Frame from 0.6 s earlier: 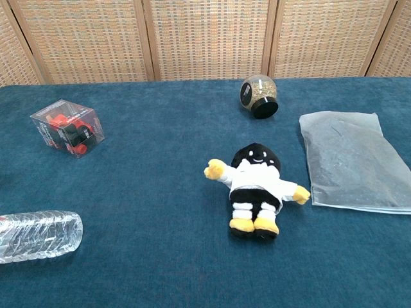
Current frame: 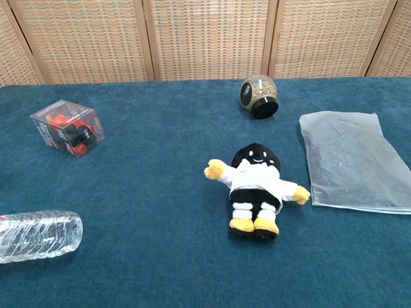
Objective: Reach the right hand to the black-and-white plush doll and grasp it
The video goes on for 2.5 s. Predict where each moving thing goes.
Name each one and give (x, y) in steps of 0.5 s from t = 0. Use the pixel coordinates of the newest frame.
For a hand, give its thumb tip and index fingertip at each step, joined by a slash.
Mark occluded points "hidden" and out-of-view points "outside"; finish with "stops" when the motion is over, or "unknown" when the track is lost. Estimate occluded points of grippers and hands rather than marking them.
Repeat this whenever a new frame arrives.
right robot hand: outside outside (363, 137)/(336, 87) (266, 151)/(248, 111) (228, 168)/(219, 137) (219, 175)/(215, 153)

